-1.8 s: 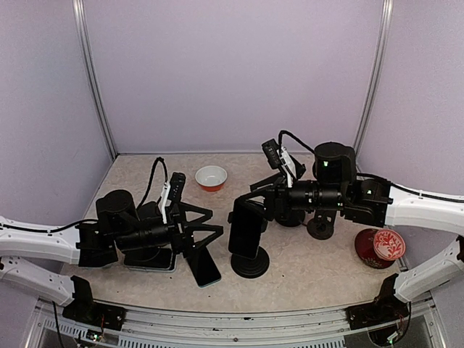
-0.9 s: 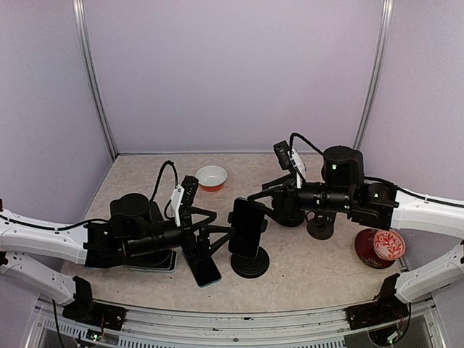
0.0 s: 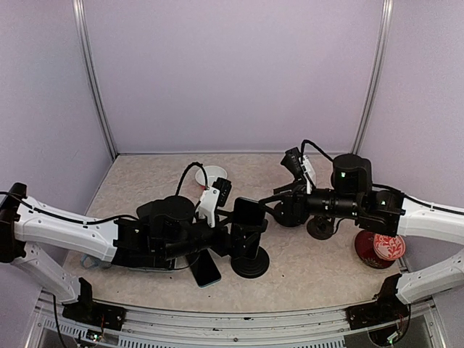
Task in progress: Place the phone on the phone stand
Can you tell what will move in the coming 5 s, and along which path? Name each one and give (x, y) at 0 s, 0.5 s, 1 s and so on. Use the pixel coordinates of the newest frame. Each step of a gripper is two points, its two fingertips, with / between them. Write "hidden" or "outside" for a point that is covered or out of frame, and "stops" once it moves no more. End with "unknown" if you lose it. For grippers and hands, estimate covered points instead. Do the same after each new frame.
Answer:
robot's left gripper: (234, 216)/(260, 230) (233, 215)/(261, 228) (230, 215)/(260, 225) (233, 215)/(258, 224) (229, 215)/(254, 225) (229, 216)/(254, 225) (234, 218)/(257, 227) (232, 215)/(255, 223) (226, 210)/(251, 219) (218, 206)/(249, 216) (219, 196)/(249, 206)
robot's right gripper: (260, 202)/(275, 192) (263, 203)/(278, 193) (264, 203)/(278, 193) (264, 202)/(278, 193) (264, 207)/(278, 197) (264, 209)/(277, 200) (263, 212)/(276, 203) (267, 210)/(280, 201) (267, 210)/(281, 201) (273, 199)/(288, 188) (277, 201)/(292, 190)

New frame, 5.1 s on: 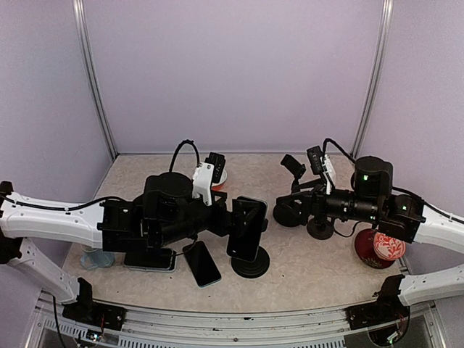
black phone: (246, 229) (251, 230) (254, 234) (254, 234) (254, 234) (250, 222) (237, 182) (242, 143) (249, 141) stops
black round-base phone stand: (249, 246) (251, 247) (254, 250) (254, 250) (254, 250) (251, 239) (240, 202) (245, 165) (251, 161) (252, 158) (250, 161)
robot's left gripper: (226, 196)/(257, 205) (234, 207)/(269, 216) (235, 203)/(273, 210) (240, 207)/(279, 211) (246, 205)/(273, 208) (244, 198)/(270, 203) (230, 151)/(254, 156) (241, 112)/(261, 117) (247, 119)/(264, 125) (246, 115)/(264, 120) (245, 115)/(266, 121)
robot's right gripper: (278, 200)/(293, 189) (281, 203)/(296, 192) (282, 205)/(297, 194) (282, 205)/(297, 195) (282, 206)/(297, 197) (283, 206)/(298, 196) (284, 208)/(299, 198) (284, 208)/(300, 198) (290, 207)/(306, 198) stops

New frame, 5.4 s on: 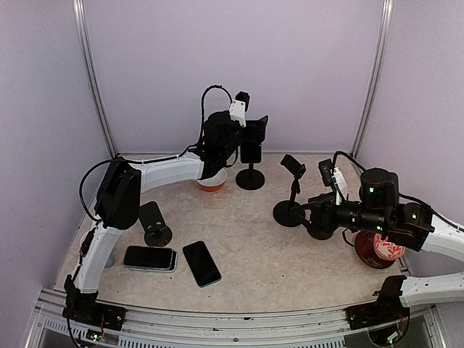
black stand with tilted clamp: (291, 193) (291, 193) (291, 193) (291, 193) (291, 193) (290, 192) (288, 201) (263, 224) (256, 223) (255, 220) (254, 220)
robot's left gripper: (241, 111)/(267, 118) (222, 112)/(259, 117) (211, 223)/(247, 239) (204, 231)/(240, 241) (188, 242)/(223, 246) (176, 243)/(211, 245) (178, 244)/(213, 247) (178, 244)/(214, 247) (178, 244)/(214, 247) (176, 244)/(211, 247) (160, 237)/(194, 235)
robot's right gripper: (292, 210)/(309, 201) (298, 210)/(315, 201) (319, 204)/(339, 195) (316, 197)/(340, 188) (300, 176)/(320, 175) (290, 166)/(295, 167) (292, 174)/(295, 173) (274, 200)/(274, 198) (264, 202)/(264, 199) (260, 198)/(270, 181) (228, 222)/(252, 193)

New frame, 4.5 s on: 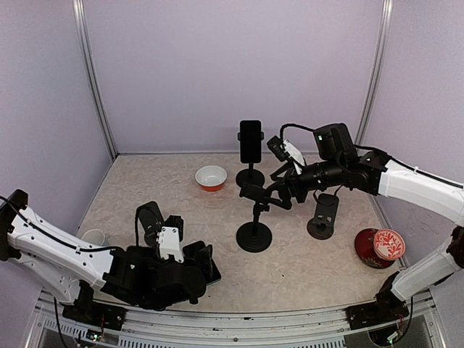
robot's left gripper: (176, 244)/(211, 247) (158, 236)/(192, 233) (146, 236)/(178, 231) stops
robot's right gripper: (259, 197)/(271, 179) (226, 228)/(250, 198) (207, 271)/(231, 246) (197, 275)/(222, 255) (192, 279)/(216, 260) (191, 276)/(217, 260) (192, 274)/(217, 258) (195, 268)/(212, 258) (194, 275)/(217, 258) (193, 280)/(214, 262) (196, 278)/(214, 263)

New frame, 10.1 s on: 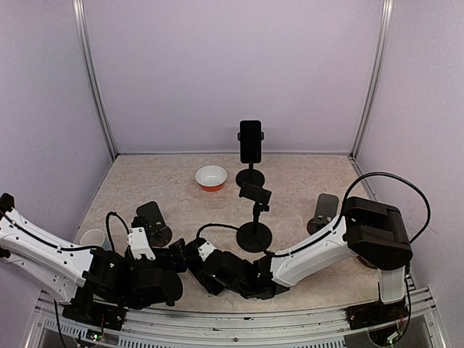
robot's left gripper: (151, 244)/(183, 241) (151, 244)/(182, 241) (151, 244)/(182, 241) (148, 242)/(180, 238) (150, 240)/(182, 237) (148, 241)/(180, 238) (139, 238)/(170, 233) (136, 238)/(168, 233) (133, 236)/(164, 231) (135, 235)/(167, 230) (138, 236)/(170, 232)
robot's right gripper: (198, 275)/(213, 263) (197, 275)/(212, 262) (197, 273)/(210, 263) (197, 272)/(209, 262) (199, 274)/(211, 264) (197, 279)/(213, 262) (185, 279)/(206, 257) (187, 277)/(207, 258) (189, 273)/(205, 258) (194, 270)/(208, 255) (192, 279)/(213, 257)

